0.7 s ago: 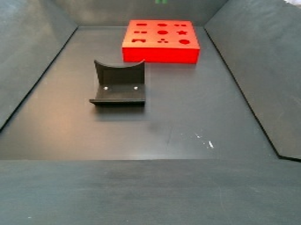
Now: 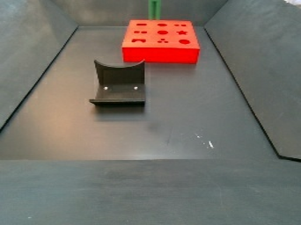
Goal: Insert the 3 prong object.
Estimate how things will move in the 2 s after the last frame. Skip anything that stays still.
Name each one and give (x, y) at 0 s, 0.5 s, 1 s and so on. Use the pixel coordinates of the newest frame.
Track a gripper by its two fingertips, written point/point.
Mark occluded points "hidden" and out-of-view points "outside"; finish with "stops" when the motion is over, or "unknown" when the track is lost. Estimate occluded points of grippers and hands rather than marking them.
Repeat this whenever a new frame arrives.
green three-prong object: (154, 9) (161, 16) (163, 18) (165, 20) (167, 20)
robot gripper: outside outside outside (156, 4)/(174, 3) (157, 10)/(176, 9)

